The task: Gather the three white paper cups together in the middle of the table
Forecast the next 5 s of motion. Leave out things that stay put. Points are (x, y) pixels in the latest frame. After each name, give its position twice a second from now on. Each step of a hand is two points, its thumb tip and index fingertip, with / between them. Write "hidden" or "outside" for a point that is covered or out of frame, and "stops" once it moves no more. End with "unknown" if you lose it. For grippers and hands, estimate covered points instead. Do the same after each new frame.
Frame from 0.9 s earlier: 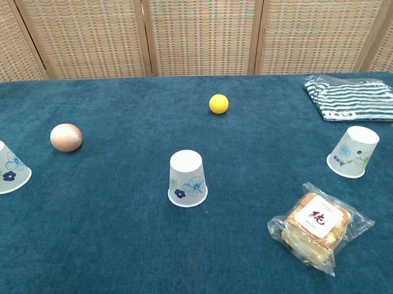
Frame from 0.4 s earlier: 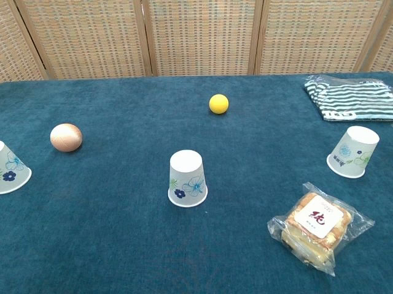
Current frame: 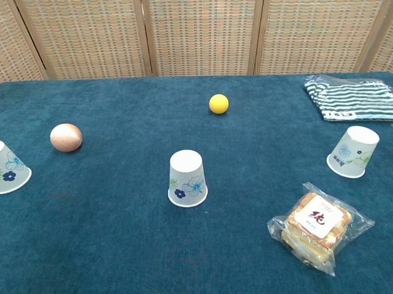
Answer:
white paper cup with dark blue flower: (6, 168) (6, 168) (16, 156) (85, 153) (132, 170) (139, 178) (142, 181) stops
white paper cup with light blue flower: (353, 152) (353, 152) (353, 152) (353, 152) (353, 152) (353, 152) (353, 152) (353, 152) (353, 152) (348, 147) (309, 117)
left robot hand: outside (0, 173)/(14, 140) (8, 165)/(21, 136) (79, 164)/(97, 134) (125, 179)/(145, 146) (122, 178)/(156, 120) (48, 132)/(73, 61) outside outside outside outside
right robot hand: outside outside outside outside outside outside outside (392, 153)/(372, 104) (384, 157)/(362, 118) (366, 152)/(350, 123) (327, 120)/(311, 87)

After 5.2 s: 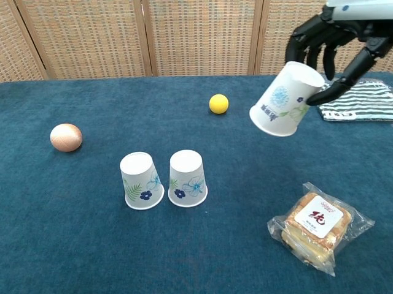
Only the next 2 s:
white paper cup with light blue flower: (286, 99) (185, 127) (167, 134) (164, 138) (158, 143)
right robot hand: (307, 102)/(289, 65) (199, 129)/(181, 93) (176, 137)/(161, 104) (172, 140)/(157, 107) (172, 147)/(133, 79)

